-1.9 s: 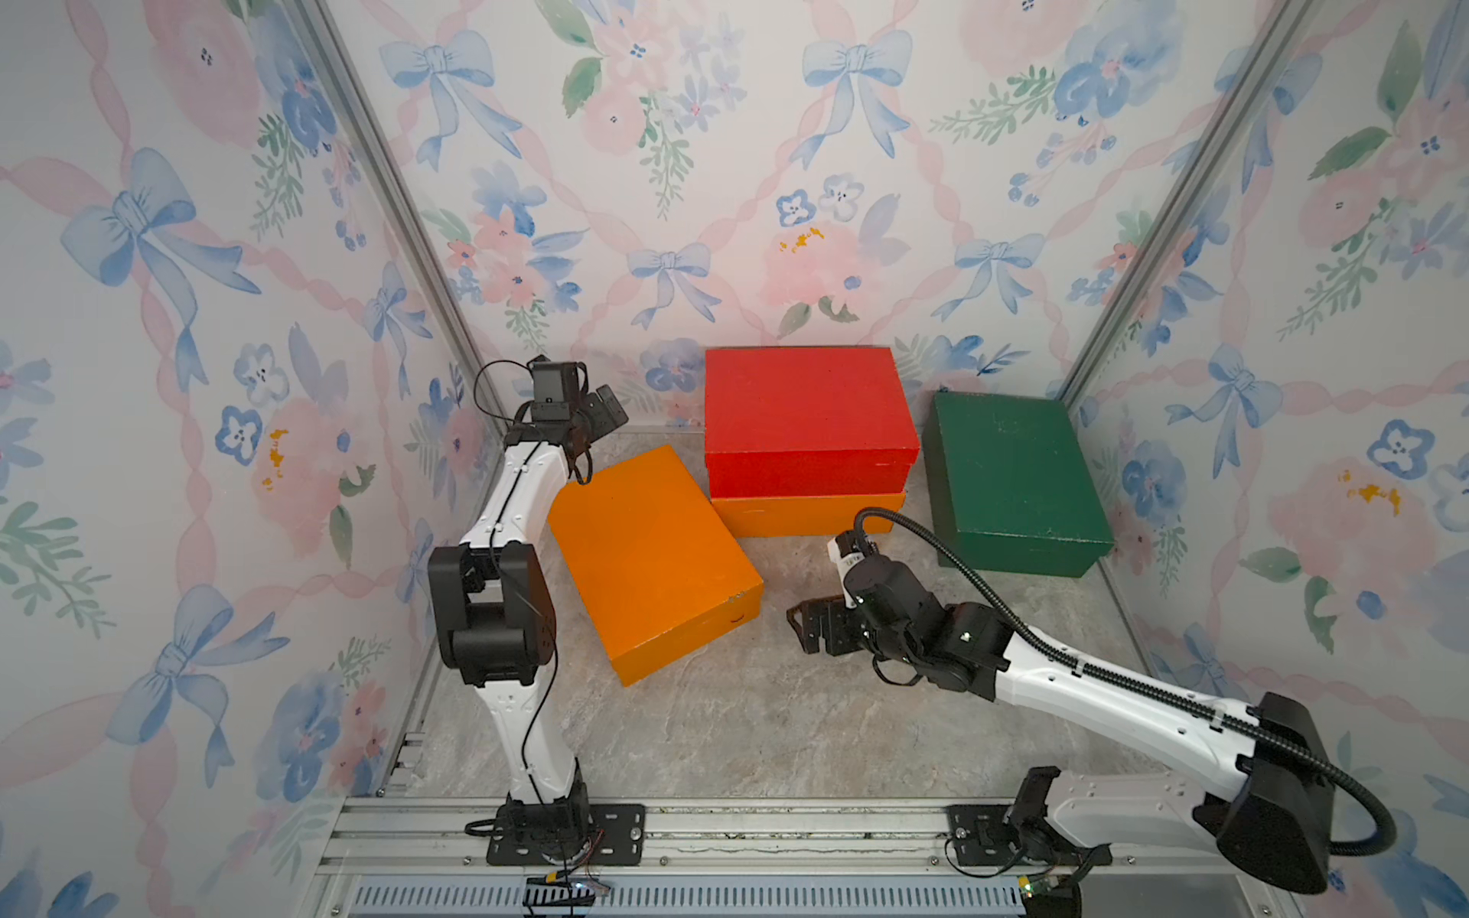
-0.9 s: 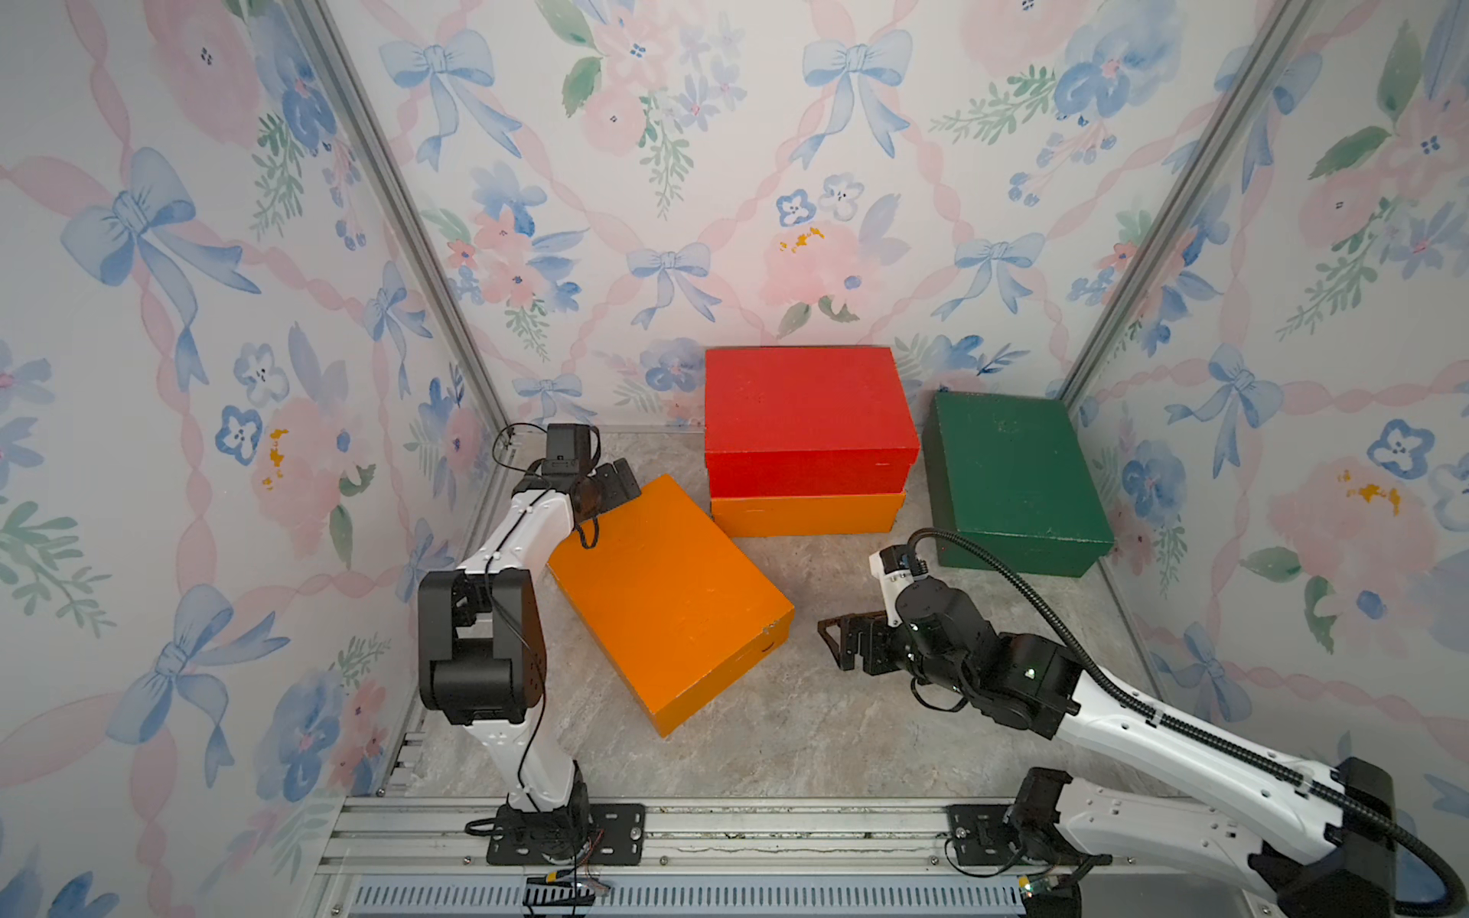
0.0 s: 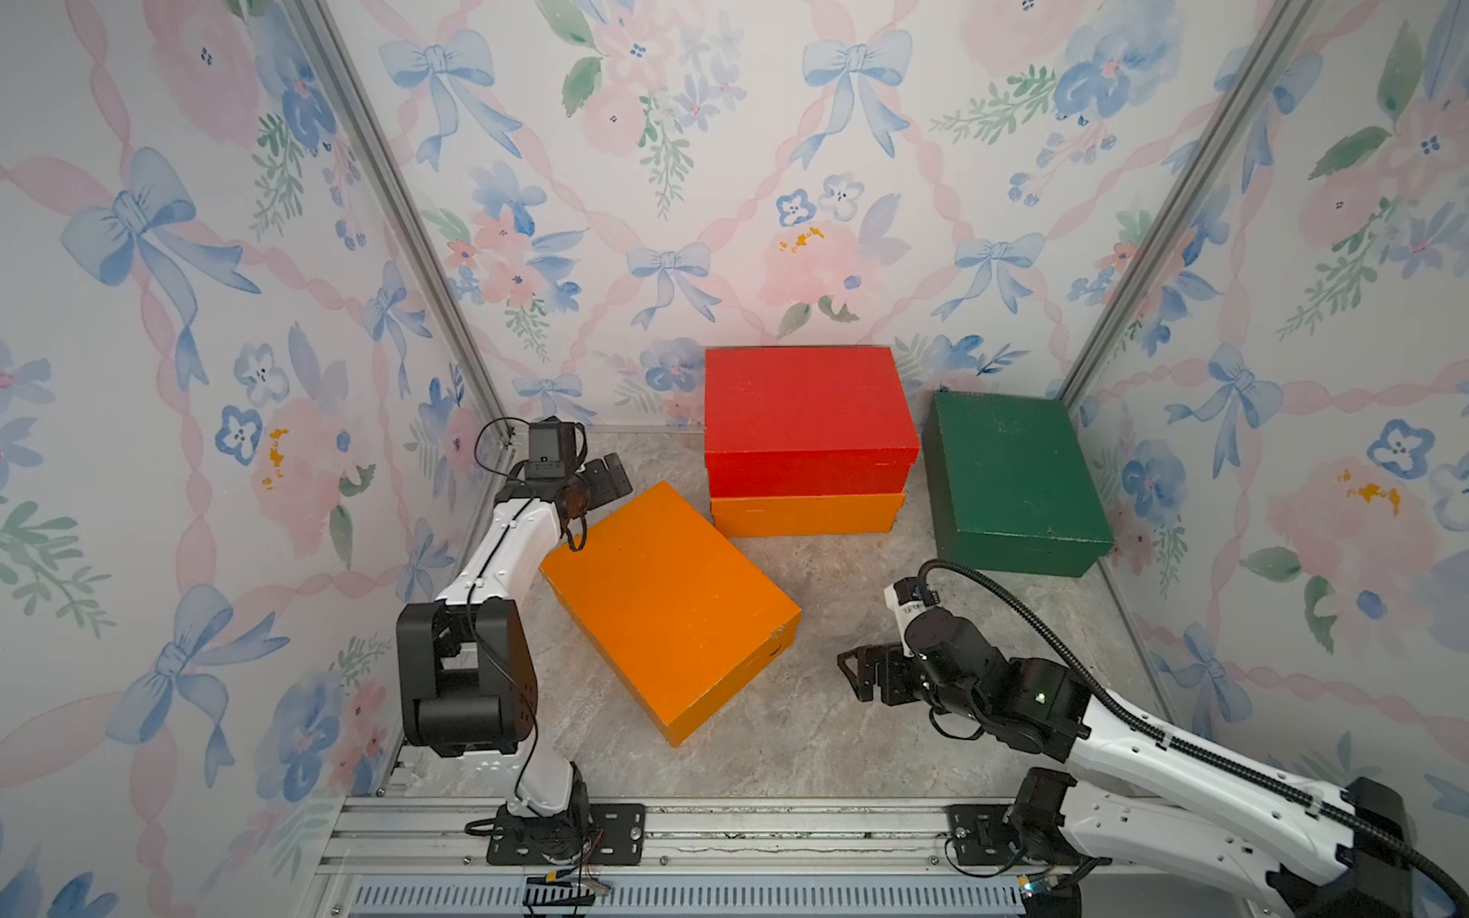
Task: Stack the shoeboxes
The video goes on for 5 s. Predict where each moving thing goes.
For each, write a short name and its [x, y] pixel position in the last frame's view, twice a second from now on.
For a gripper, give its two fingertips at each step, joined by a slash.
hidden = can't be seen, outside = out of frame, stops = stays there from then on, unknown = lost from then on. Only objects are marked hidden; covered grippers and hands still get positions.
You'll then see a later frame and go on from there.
large orange shoebox: [670, 608] [675, 612] [694, 628] [723, 644] [737, 654] [753, 656] [771, 654] [788, 636] [805, 621] stops
robot's left gripper: [571, 498]/[622, 475] [578, 528]/[628, 507] [594, 546]/[646, 527] [621, 568]/[672, 550] [630, 583]/[680, 567] [652, 609]/[702, 594] [669, 616]/[718, 601] [678, 613]/[727, 598] [696, 609]/[744, 594] [705, 605]/[751, 591] [691, 592]/[738, 580]
robot's right gripper: [841, 660]/[895, 653] [831, 667]/[883, 659] [817, 672]/[865, 666] [812, 686]/[858, 687] [811, 683]/[857, 686] [829, 654]/[876, 664] [840, 621]/[887, 635] [837, 591]/[883, 607] [854, 557]/[897, 573] [882, 557]/[926, 575] [909, 573]/[957, 587]

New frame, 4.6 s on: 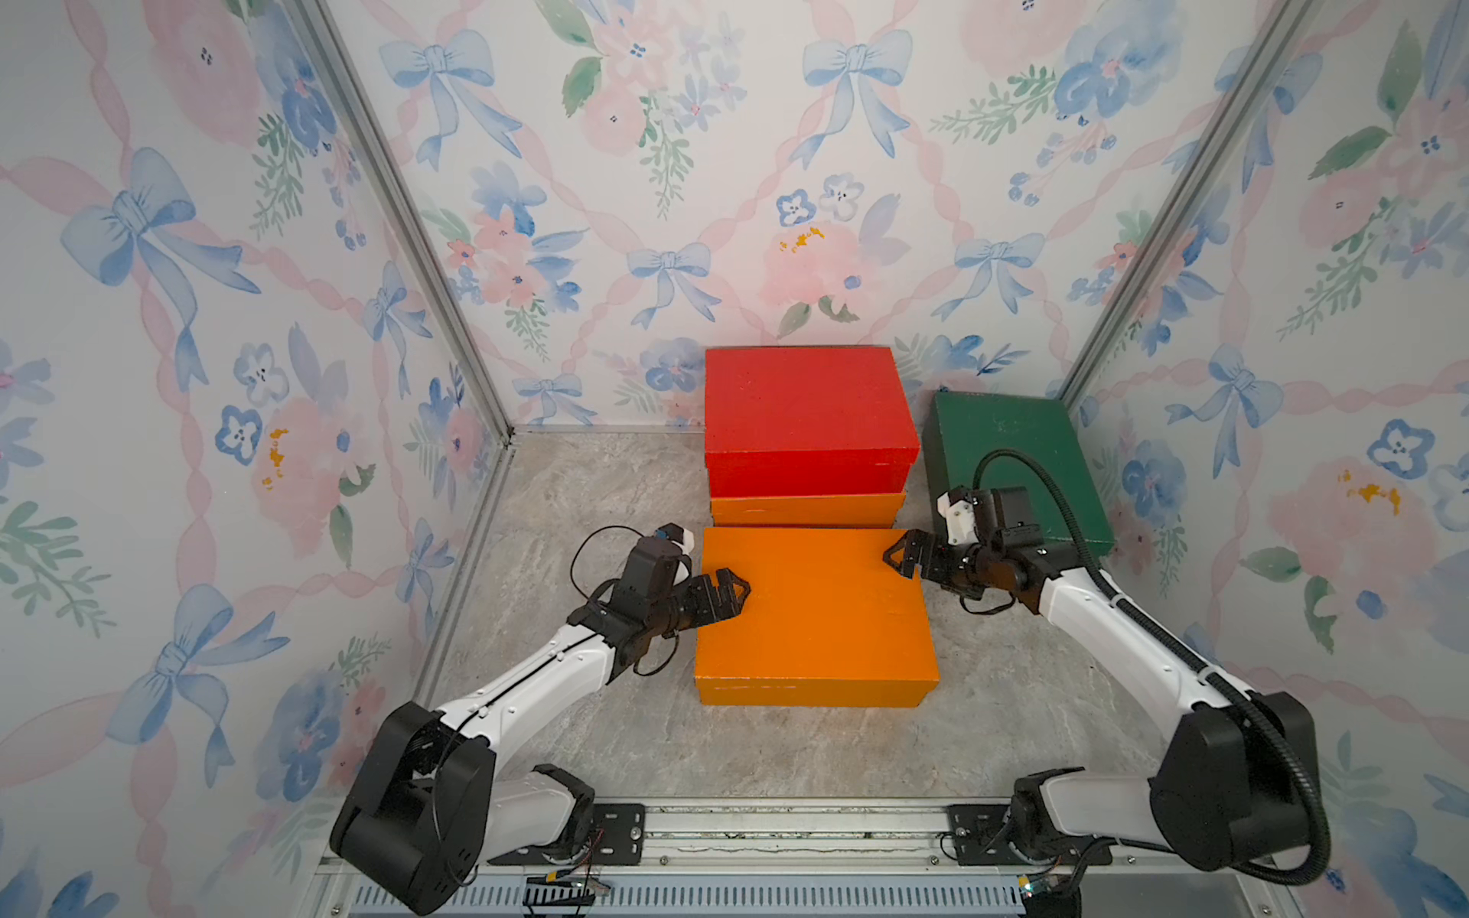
large orange shoebox: [815, 617] [815, 617] [815, 617] [815, 617] [815, 617] [815, 617] [816, 617] [817, 614] [818, 599] [819, 576] [822, 545]
robot's left gripper: [701, 602]/[747, 587] [690, 593]/[737, 584] [686, 601]/[735, 594] [693, 614]/[740, 607] [703, 621]/[749, 614] [707, 623]/[749, 616] [708, 623]/[748, 617] [710, 620]/[750, 613] [709, 608]/[750, 601] [710, 583]/[751, 575] [711, 551]/[752, 544]
robot's right gripper: [887, 557]/[933, 573] [912, 589]/[960, 602] [901, 617]/[947, 631] [884, 616]/[927, 630] [875, 616]/[917, 629] [873, 616]/[912, 629] [877, 617]/[909, 628] [881, 608]/[913, 618] [882, 594]/[914, 604] [887, 571]/[920, 581] [892, 547]/[926, 556]

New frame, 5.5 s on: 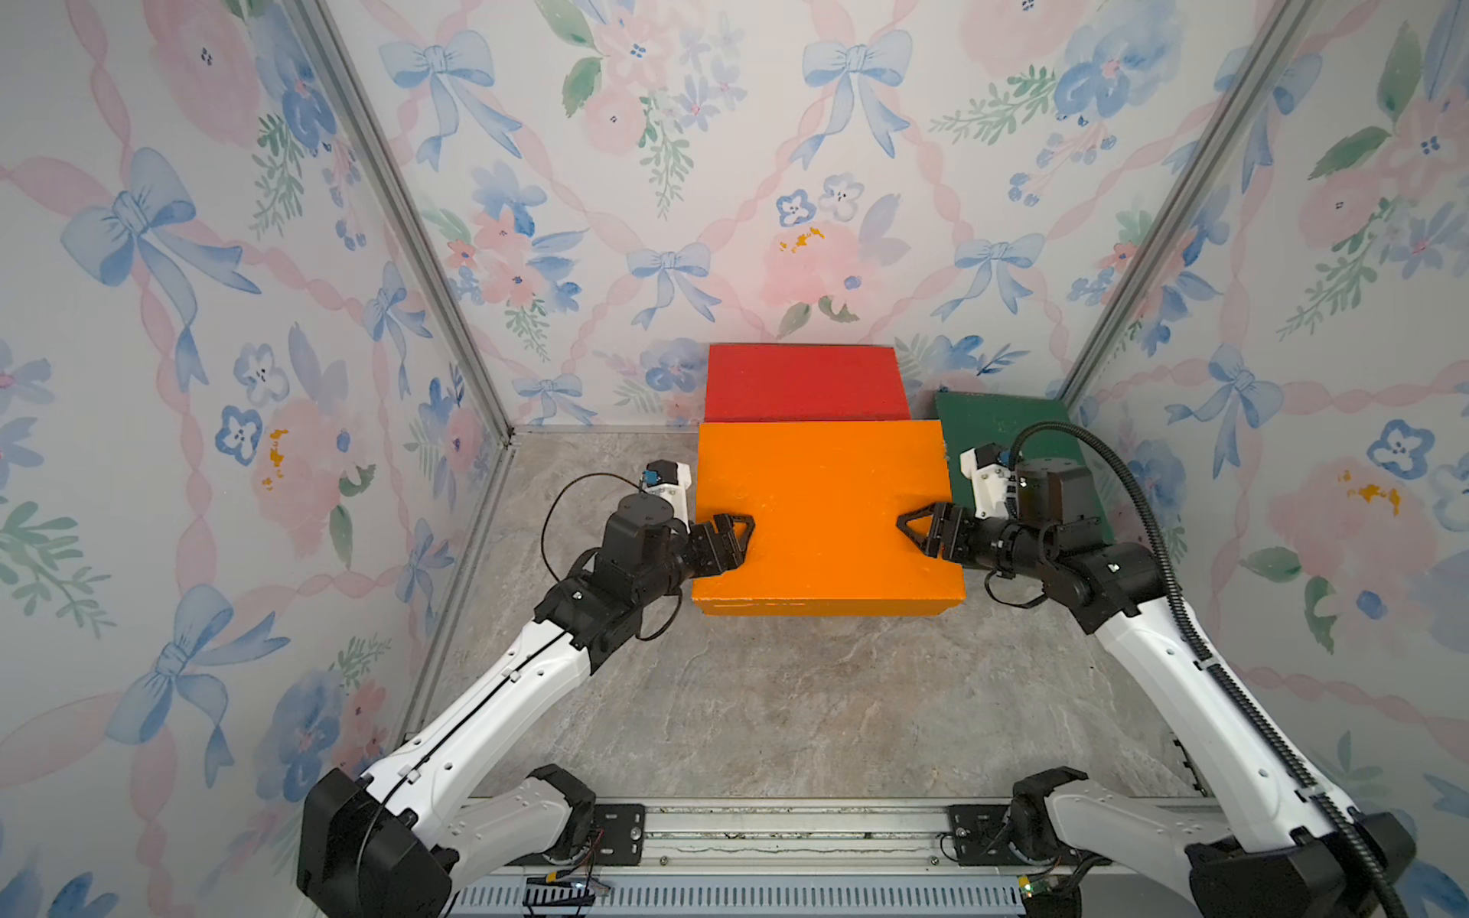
large orange shoebox: [826, 521] [829, 500] [829, 484] [829, 466] [832, 445] [836, 422] [837, 398] [835, 379] [832, 366] [830, 357] [828, 347]
robot's left gripper: [712, 530]/[754, 522] [714, 512]/[757, 504] [713, 497]/[757, 489] [713, 477]/[758, 469] [716, 461]/[760, 452] [721, 438]/[766, 428] [718, 412]/[763, 402] [720, 385]/[764, 373] [718, 369]/[760, 356] [719, 353]/[760, 340] [717, 343]/[756, 328]
robot's right gripper: [898, 522]/[933, 530] [903, 507]/[938, 515] [903, 495]/[938, 503] [904, 473]/[938, 481] [908, 454]/[942, 464] [914, 429]/[947, 441] [913, 410]/[944, 422] [914, 387]/[943, 401] [908, 370]/[935, 386] [908, 347]/[933, 364] [903, 339]/[925, 358]

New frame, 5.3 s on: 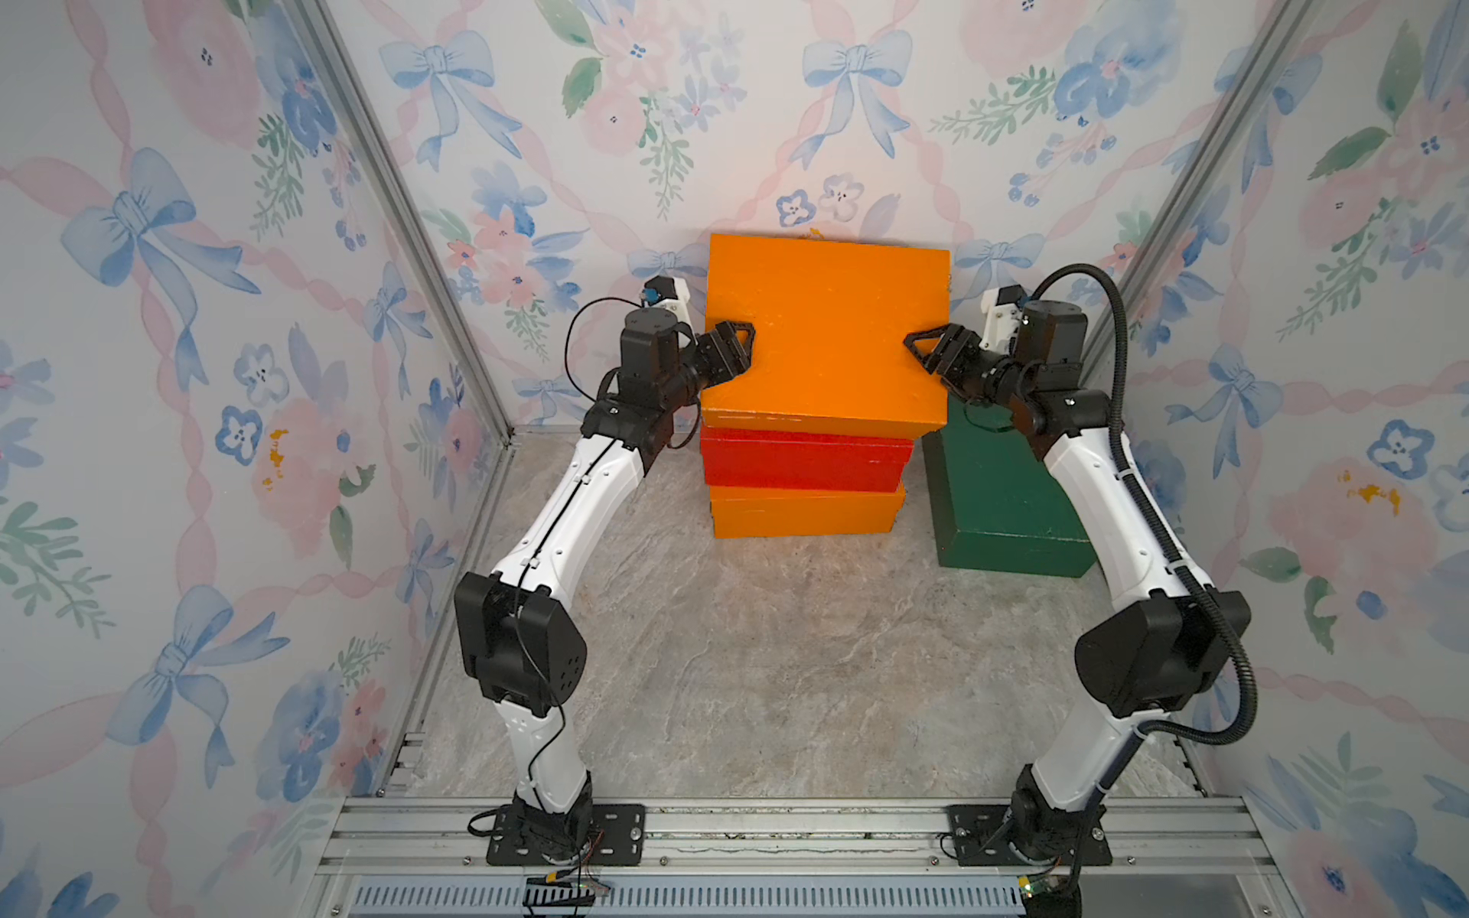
large orange shoebox: [826, 342] [822, 338] [817, 344] [819, 351] [817, 356] [815, 359] [815, 368] stops
robot's left gripper: [719, 344]/[756, 328] [715, 339]/[752, 323] [710, 345]/[751, 327] [713, 353]/[754, 332] [708, 353]/[747, 332] [705, 355]/[743, 333] [699, 353]/[736, 332] [690, 353]/[727, 331] [662, 343]/[706, 329] [663, 455]/[714, 453] [662, 445]/[712, 443]
robot's right gripper: [905, 339]/[926, 359] [902, 332]/[921, 354] [900, 331]/[917, 354] [907, 326]/[922, 352] [902, 329]/[917, 358] [902, 329]/[918, 360] [905, 334]/[921, 366] [912, 339]/[929, 373] [938, 356]/[962, 384] [921, 434]/[964, 447] [911, 446]/[955, 459]

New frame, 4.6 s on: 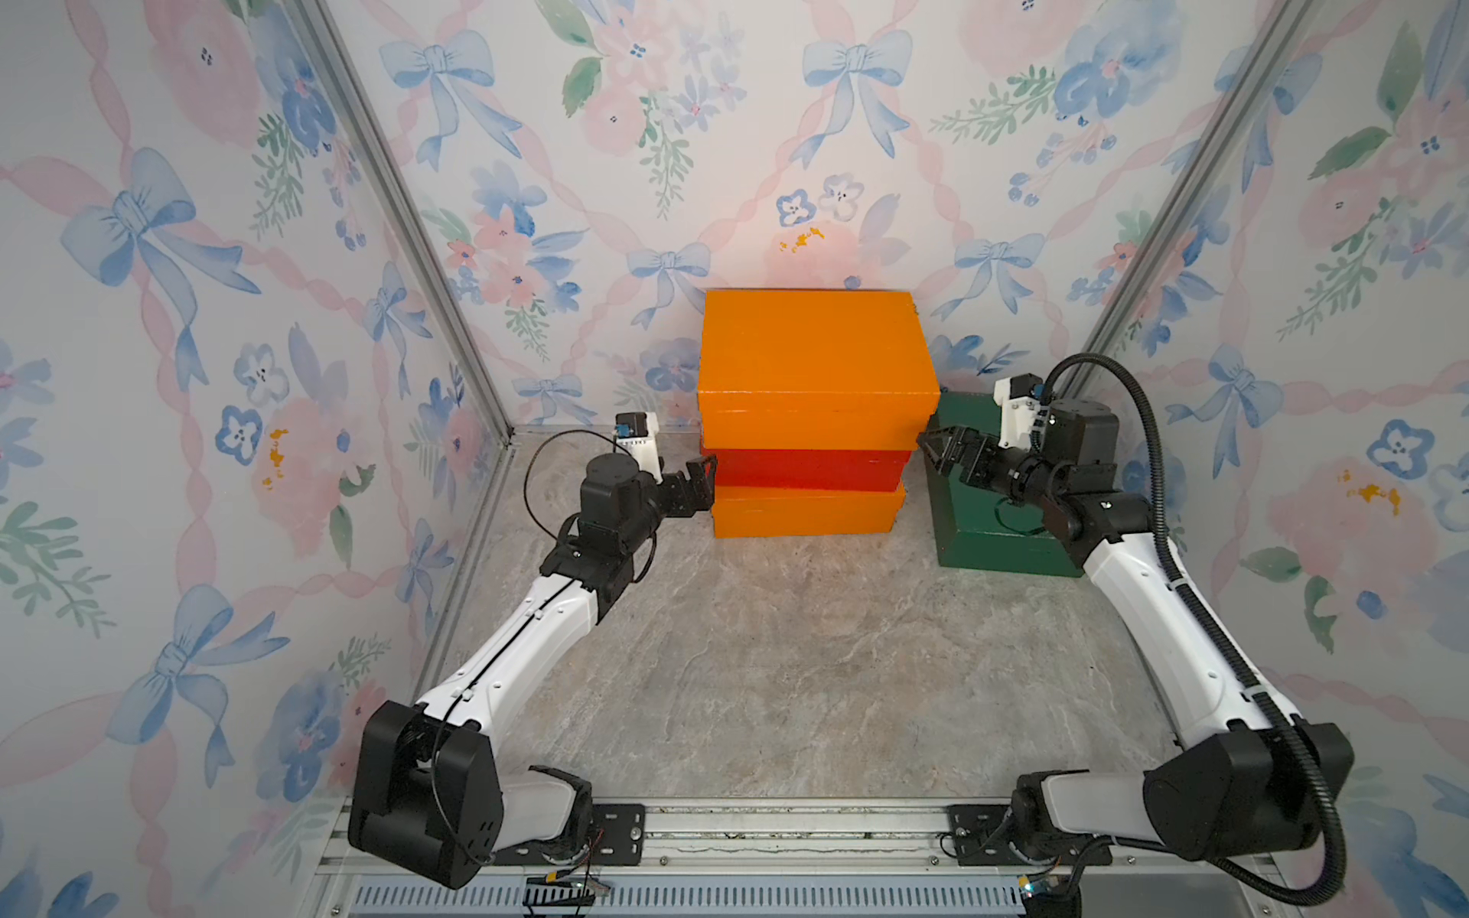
robot's left gripper: [662, 460]/[713, 458] [662, 444]/[713, 442] [666, 435]/[716, 432] [662, 430]/[712, 426] [662, 425]/[711, 420] [659, 418]/[707, 414] [655, 416]/[703, 411] [650, 422]/[697, 417] [631, 449]/[666, 433] [653, 452]/[689, 437] [663, 458]/[699, 444]

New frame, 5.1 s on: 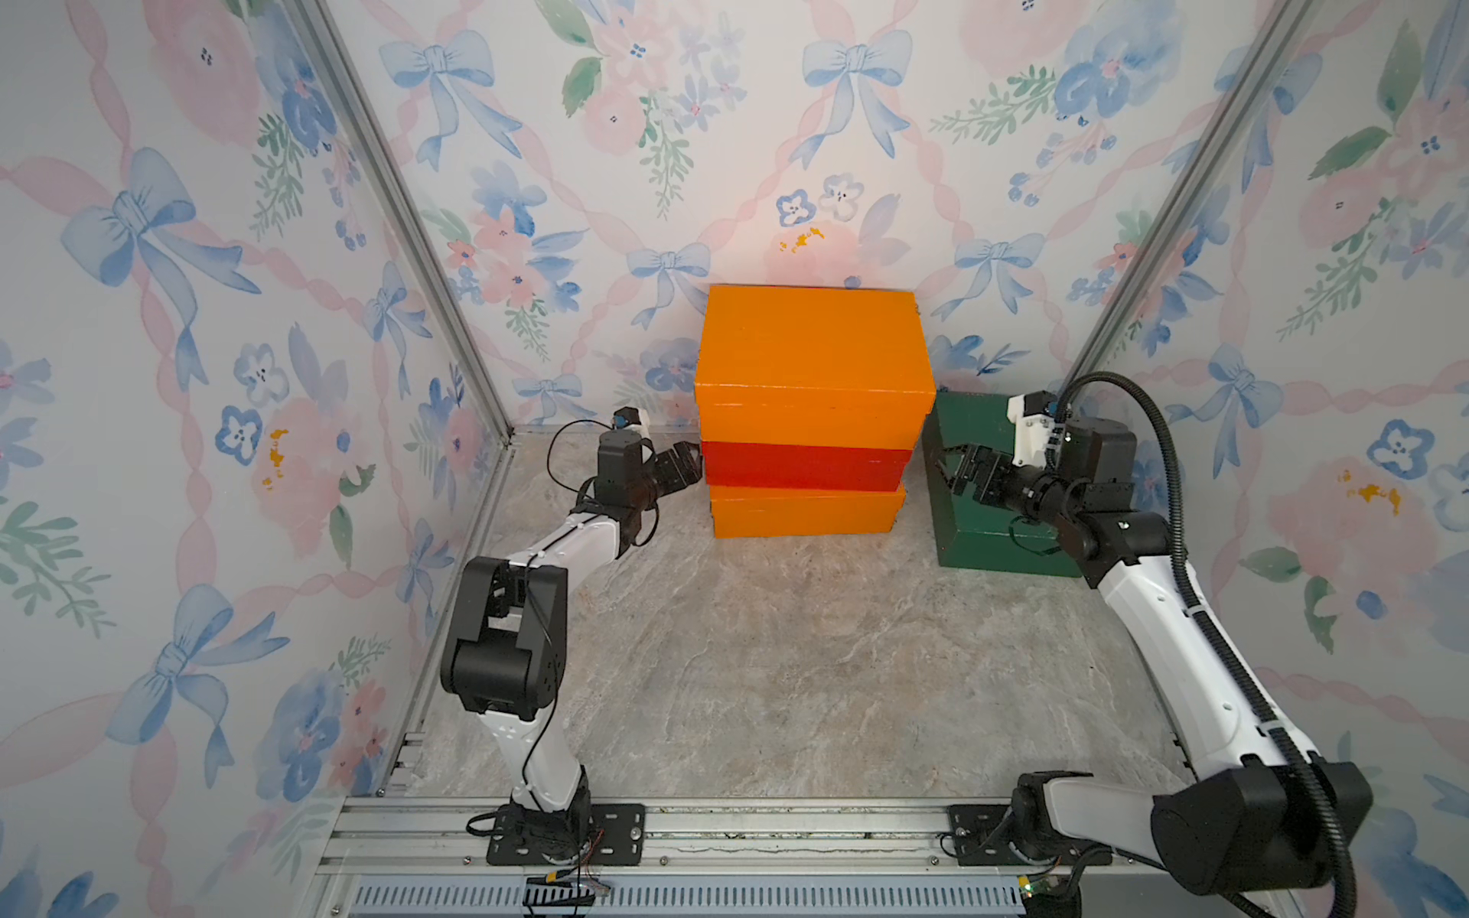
robot's left gripper: [666, 463]/[701, 449] [667, 463]/[703, 450] [665, 467]/[702, 455] [645, 468]/[688, 454] [649, 504]/[699, 495] [653, 521]/[703, 515] stops
robot's right gripper: [936, 454]/[981, 467] [941, 453]/[986, 466] [947, 454]/[992, 468] [988, 457]/[1034, 482] [1001, 473]/[1043, 505] [990, 487]/[1030, 519] [977, 498]/[1022, 524] [964, 541]/[1012, 566] [971, 518]/[1021, 542] [988, 487]/[1040, 511] [996, 494]/[1049, 517]

